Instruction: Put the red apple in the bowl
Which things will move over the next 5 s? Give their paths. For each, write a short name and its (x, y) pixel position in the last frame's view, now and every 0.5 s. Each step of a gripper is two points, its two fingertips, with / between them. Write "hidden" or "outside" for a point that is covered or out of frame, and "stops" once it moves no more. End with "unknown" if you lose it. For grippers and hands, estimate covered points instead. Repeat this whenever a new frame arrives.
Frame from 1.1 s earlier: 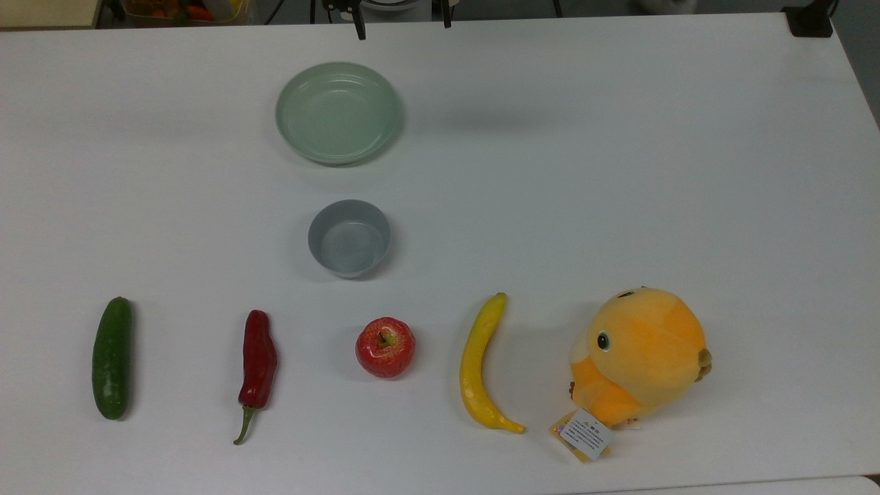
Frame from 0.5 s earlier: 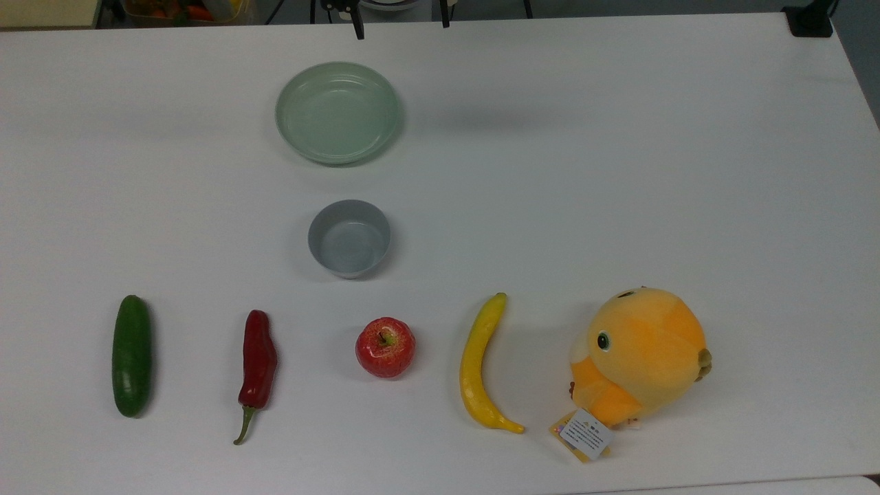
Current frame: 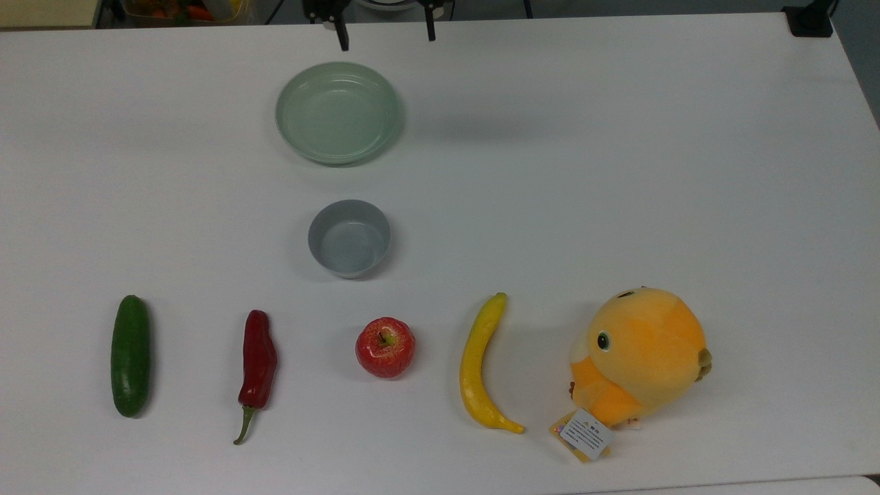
red apple: (385, 348) (385, 348) (385, 348) (385, 348) (385, 348) (385, 348) (385, 348) (386, 350) (385, 351) (368, 300) (346, 202)
gripper: (348, 45)/(427, 36) (283, 116)/(372, 113) (306, 235)/(390, 234) (328, 298)/(403, 296) (346, 326)/(416, 327) (356, 339)/(424, 342) (354, 344)/(420, 349) (359, 350)/(412, 353) (359, 351)/(412, 354) (338, 305)/(400, 312) (308, 193)/(371, 205)

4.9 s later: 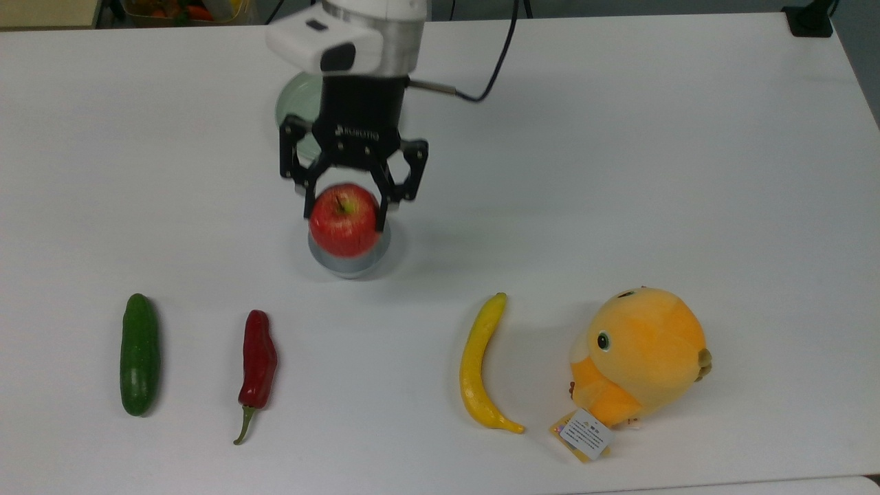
red apple: (345, 220) (348, 141) (351, 155) (356, 198) (358, 226) (353, 233) stops
gripper: (311, 216)/(375, 228) (315, 140)/(373, 147) (323, 157)/(375, 157) (328, 207)/(379, 207) (335, 232)/(383, 229) (322, 233)/(379, 230) (300, 223)/(367, 223) (256, 131)/(333, 141) (300, 15)/(374, 30) outside (330, 19)/(410, 19)

